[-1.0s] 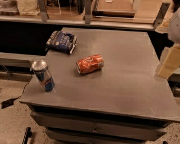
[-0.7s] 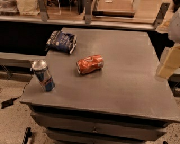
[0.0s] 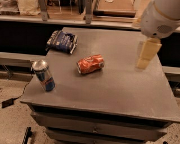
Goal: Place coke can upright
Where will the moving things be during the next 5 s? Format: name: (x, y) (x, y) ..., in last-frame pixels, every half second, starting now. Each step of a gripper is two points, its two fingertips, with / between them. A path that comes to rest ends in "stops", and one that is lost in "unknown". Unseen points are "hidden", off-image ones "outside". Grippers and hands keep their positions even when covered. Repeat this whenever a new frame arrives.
red coke can: (90, 64) (90, 64) (90, 64) (90, 64) (90, 64) (90, 64) (90, 64) (90, 64) (90, 64) (91, 63) (95, 60)
robot gripper: (139, 70)/(139, 53) (123, 72)/(121, 54) (106, 75)/(103, 55) (94, 77)/(90, 57) (93, 78)/(89, 57) (92, 78)/(88, 57) (88, 79)/(85, 57) (88, 80)/(85, 59) (88, 80)/(85, 59) (87, 75)/(86, 61) (90, 72)/(88, 58)

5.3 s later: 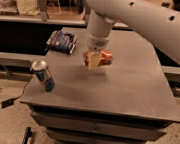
red coke can: (98, 58) (101, 55) (102, 54) (103, 55) (106, 53) (107, 54) (105, 56) (103, 58) (102, 59) (100, 60) (100, 60)
robot gripper: (92, 69)/(90, 55) (94, 66)/(92, 52) (95, 65)/(92, 51) (95, 63)/(93, 49) (98, 60)/(96, 46) (100, 59)/(98, 44) (99, 60)/(98, 45) (98, 60)/(97, 47) (98, 61)/(97, 48) (97, 63)/(97, 48) (104, 69)/(100, 46)

